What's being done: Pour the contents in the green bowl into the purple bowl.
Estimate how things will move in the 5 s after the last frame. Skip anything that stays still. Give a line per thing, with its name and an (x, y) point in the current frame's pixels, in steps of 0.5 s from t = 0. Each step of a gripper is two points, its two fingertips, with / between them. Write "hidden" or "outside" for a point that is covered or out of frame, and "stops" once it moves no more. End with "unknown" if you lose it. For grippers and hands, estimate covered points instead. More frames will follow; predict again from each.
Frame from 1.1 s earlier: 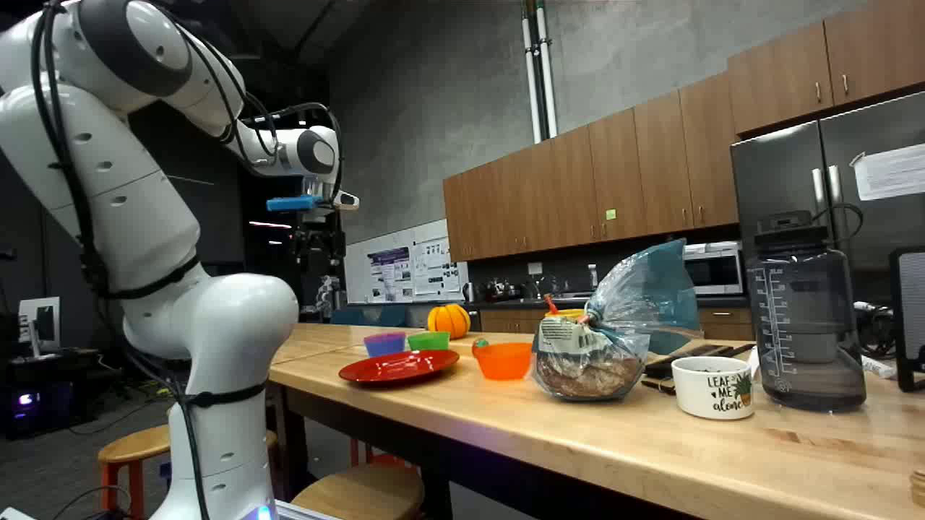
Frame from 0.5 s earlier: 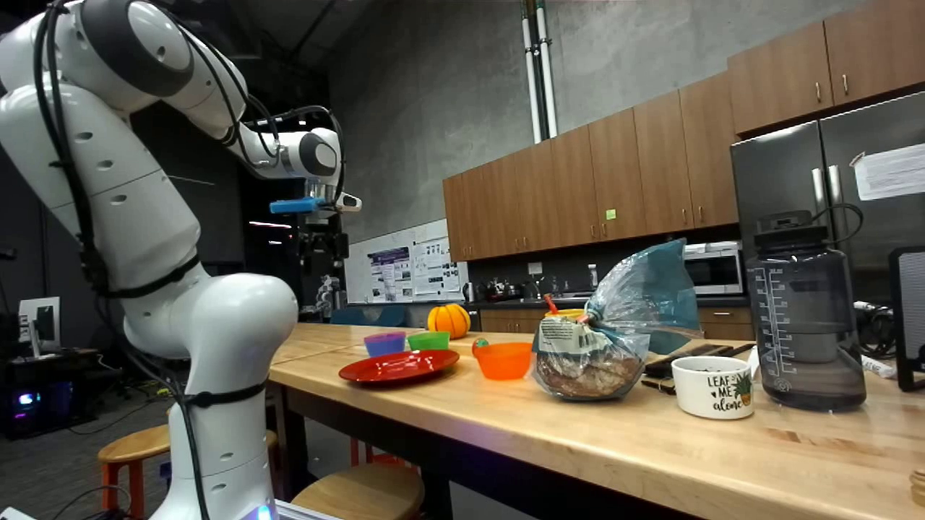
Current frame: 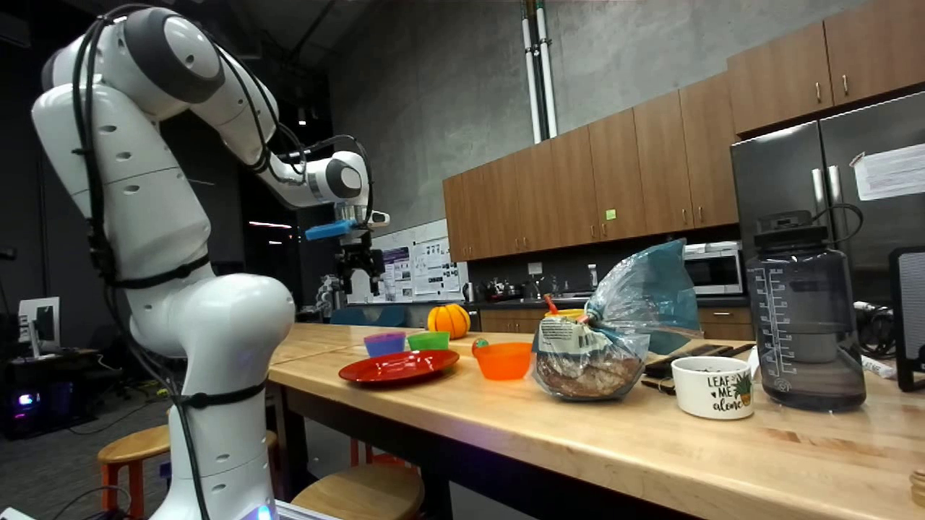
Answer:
green bowl: (428, 342) (428, 342) (428, 342) (428, 342) (428, 342) (431, 342) (437, 342) (436, 334) (422, 321) (409, 314) (399, 315)
gripper: (374, 293)/(350, 294) (413, 315)/(392, 318) (434, 327)/(417, 328) (436, 327)/(420, 329) (444, 330)/(429, 331) (450, 344)/(440, 342) (447, 343)/(446, 342) (445, 330)/(445, 330) (433, 316)/(432, 316) (422, 303)/(421, 304) (407, 302)/(406, 302)

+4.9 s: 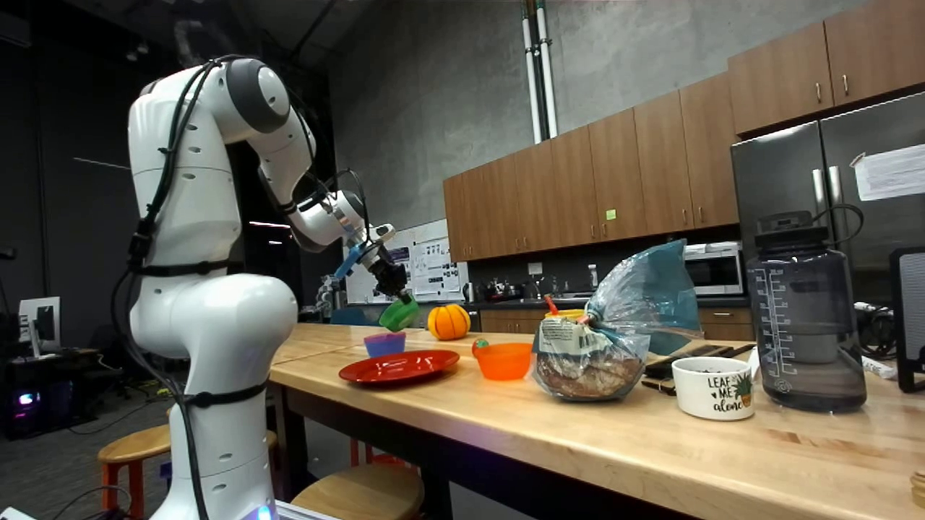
green bowl: (399, 315) (398, 314) (396, 313) (395, 312) (393, 312) (389, 310) (385, 307) (382, 304) (385, 300) (384, 288) (372, 297)
gripper: (410, 302)/(409, 303) (405, 299)/(404, 300) (405, 298)/(405, 299) (401, 296)/(401, 297) (394, 295)/(394, 296) (390, 292)/(390, 293) (384, 290)/(384, 291) (379, 286)/(379, 287) (382, 282)/(382, 283) (383, 269)/(383, 270) (380, 274)/(380, 274)

